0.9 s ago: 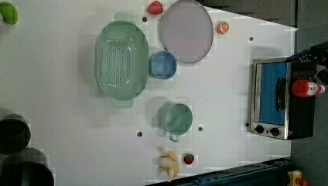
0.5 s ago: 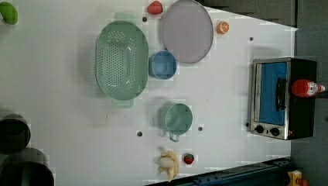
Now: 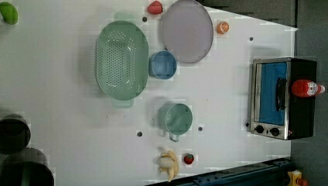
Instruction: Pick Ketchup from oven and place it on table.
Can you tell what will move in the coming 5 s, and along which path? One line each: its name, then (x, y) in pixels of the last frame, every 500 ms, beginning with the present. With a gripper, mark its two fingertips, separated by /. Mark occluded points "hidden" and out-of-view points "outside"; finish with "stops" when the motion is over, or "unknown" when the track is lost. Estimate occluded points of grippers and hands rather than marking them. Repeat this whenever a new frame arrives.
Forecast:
red ketchup bottle: (307, 88) (307, 88) (307, 88) (307, 88) (307, 88) (308, 89) (319, 84) (313, 77) (296, 72) (252, 87) (229, 96)
black robot gripper: outside outside outside outside (310, 77)/(310, 99) (311, 79)/(310, 97) outside outside (294, 64)/(304, 83) (250, 77)/(257, 96) (222, 90)/(232, 103)

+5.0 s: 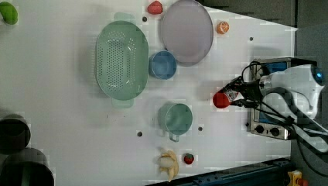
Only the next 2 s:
red ketchup bottle: (227, 97) (220, 94) stops
black robot gripper: (220, 91)/(230, 104) (213, 88)/(224, 103) (250, 71)/(260, 91) (287, 54)/(295, 78) (306, 45)/(314, 71)

